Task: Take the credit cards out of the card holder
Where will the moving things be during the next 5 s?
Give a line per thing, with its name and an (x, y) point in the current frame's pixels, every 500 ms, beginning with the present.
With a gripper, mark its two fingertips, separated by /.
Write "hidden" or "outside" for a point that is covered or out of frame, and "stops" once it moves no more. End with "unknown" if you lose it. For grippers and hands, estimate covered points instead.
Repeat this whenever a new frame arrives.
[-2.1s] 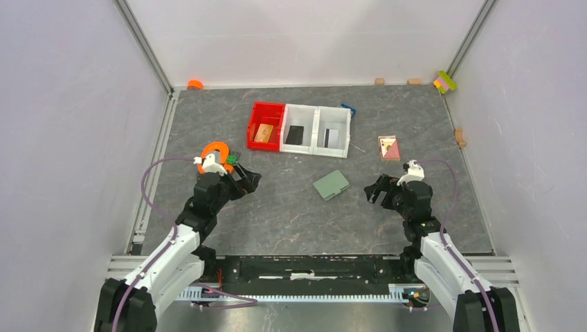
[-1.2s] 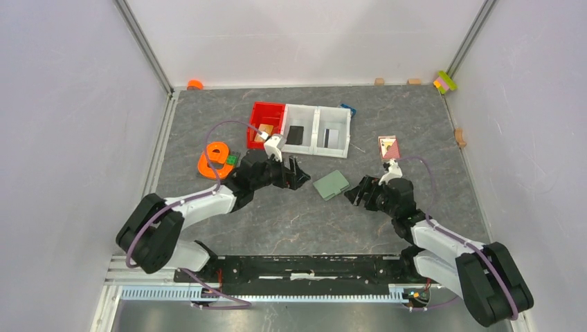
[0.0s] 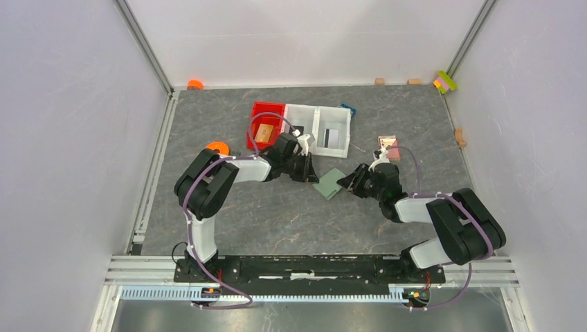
green card holder: (330, 183) (340, 180) (357, 177) (364, 181) (364, 179) (361, 177) (358, 175) (356, 175) (343, 180) (331, 188) (334, 195)
robot's left gripper: (318, 182)/(318, 182) (318, 184)/(322, 185) (316, 186)/(322, 188) (314, 186)/(320, 188) (316, 188)/(321, 190) (316, 188)/(322, 190) (316, 188)/(322, 190) (321, 189)/(323, 190) stops
robot's right gripper: (338, 181)/(342, 183) (338, 174)/(339, 174) (358, 164)/(362, 164) (336, 177)/(350, 173) (377, 183)/(392, 185) (363, 179)/(374, 182) (369, 184)/(369, 184) (367, 177)/(367, 177) (349, 181)/(349, 181) (333, 186)/(333, 186) (315, 191)/(319, 190)

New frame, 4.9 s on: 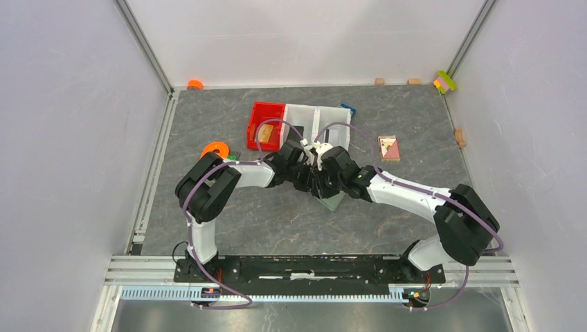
green card holder: (332, 194) (336, 195) (336, 195) (336, 195) (336, 195) (333, 188) (328, 183) (323, 182) stops
robot's left gripper: (321, 192)/(321, 192) (314, 190)/(314, 190) (320, 192)/(325, 195) (323, 193)/(326, 195) (323, 194)/(325, 194) (322, 191)/(323, 191) (314, 186)/(316, 186) (308, 182)/(313, 184) (313, 183)/(320, 187) (312, 180)/(313, 180) (303, 178)/(303, 178)
robot's right gripper: (314, 191)/(318, 190) (332, 181)/(342, 178) (349, 200)/(362, 200) (341, 196)/(351, 197) (340, 193)/(351, 194) (335, 181)/(342, 180) (334, 182)/(339, 181) (333, 177)/(333, 177) (326, 179)/(326, 179) (327, 178)/(327, 178) (332, 178)/(333, 178)

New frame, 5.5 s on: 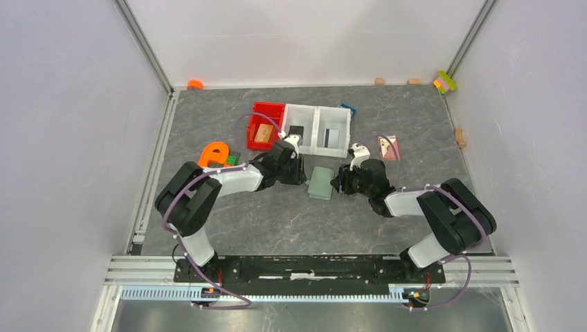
green card holder: (321, 183) (321, 183) (321, 184) (318, 183) (316, 181) (319, 183) (310, 182) (308, 182) (310, 182) (312, 182) (315, 182)
robot's left gripper: (297, 177)/(305, 178) (304, 181)/(304, 181) (306, 182)/(306, 182) (307, 178)/(307, 178) (308, 174)/(308, 174) (300, 173)/(300, 173) (283, 172)/(283, 172) (280, 176)/(280, 176) (285, 177)/(285, 177) (295, 177)/(295, 177) (301, 179)/(304, 180)
robot's right gripper: (332, 181)/(340, 179) (333, 179)/(345, 176) (333, 157)/(356, 155) (328, 180)/(348, 173) (322, 178)/(340, 169) (322, 178)/(336, 171) (325, 177)/(337, 173) (334, 175)/(348, 172) (326, 181)/(338, 178) (322, 179)/(330, 176) (319, 176)/(323, 174)

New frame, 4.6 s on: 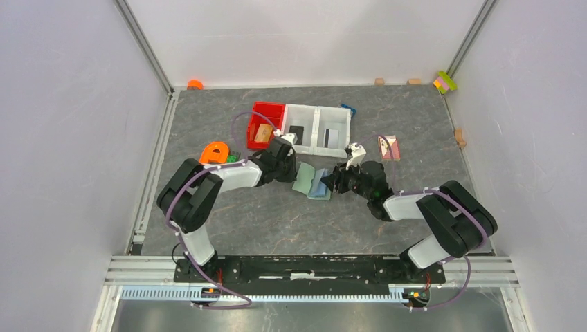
green card holder: (313, 182) (315, 182) (318, 183) (321, 183) (325, 183) (325, 181) (324, 180) (324, 180) (323, 179) (322, 176) (323, 173)
robot's left gripper: (297, 177)/(297, 177) (302, 179)/(305, 180) (299, 181)/(312, 183) (294, 176)/(307, 177) (286, 173)/(303, 175) (268, 162)/(286, 157) (296, 172)/(314, 169) (312, 171)/(312, 171) (310, 171)/(310, 171) (310, 164)/(310, 164) (309, 162)/(309, 162)
robot's right gripper: (322, 178)/(328, 175) (319, 176)/(323, 174) (321, 176)/(323, 175) (326, 175)/(328, 175) (335, 173)/(336, 173) (338, 173)/(339, 173) (337, 168)/(338, 168) (334, 170)/(339, 169) (325, 174)/(339, 171) stops

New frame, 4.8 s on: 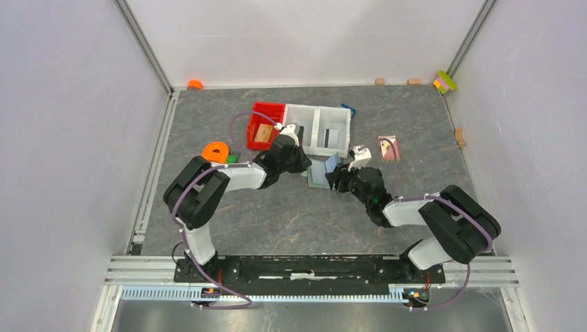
robot's left gripper: (310, 162)/(310, 162) (309, 165)/(309, 165) (309, 166)/(309, 166) (309, 165)/(309, 165) (309, 165)/(309, 165) (307, 166)/(312, 165) (299, 167)/(314, 166) (302, 164)/(320, 162) (303, 164)/(316, 162) stops
robot's right gripper: (327, 173)/(339, 170) (333, 175)/(343, 173) (338, 170)/(343, 170) (339, 168)/(341, 167) (329, 165)/(332, 164) (328, 164)/(330, 163) (329, 166)/(330, 165) (326, 168)/(327, 168) (323, 171)/(325, 170) (323, 175)/(332, 172) (328, 173)/(334, 171)

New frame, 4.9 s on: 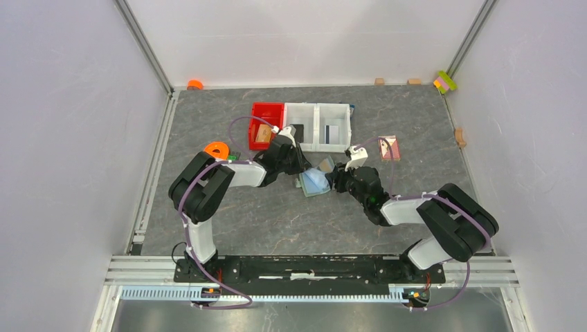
green card holder: (316, 178) (318, 178) (320, 177) (322, 176) (325, 176) (330, 176) (330, 174) (325, 177) (324, 175) stops
robot's left gripper: (307, 166)/(310, 165) (307, 166)/(310, 165) (304, 165)/(315, 163) (307, 166)/(311, 165) (307, 166)/(311, 165) (308, 166)/(323, 164) (318, 169)/(328, 168) (320, 169)/(320, 169) (315, 168)/(315, 168) stops
robot's right gripper: (327, 173)/(335, 171) (331, 172)/(332, 172) (338, 171)/(339, 171) (339, 172)/(344, 171) (335, 172)/(335, 172) (344, 172)/(345, 172) (344, 170)/(344, 170) (331, 171)/(339, 170) (333, 171)/(340, 170) (341, 170)/(342, 170) (340, 167)/(340, 167)

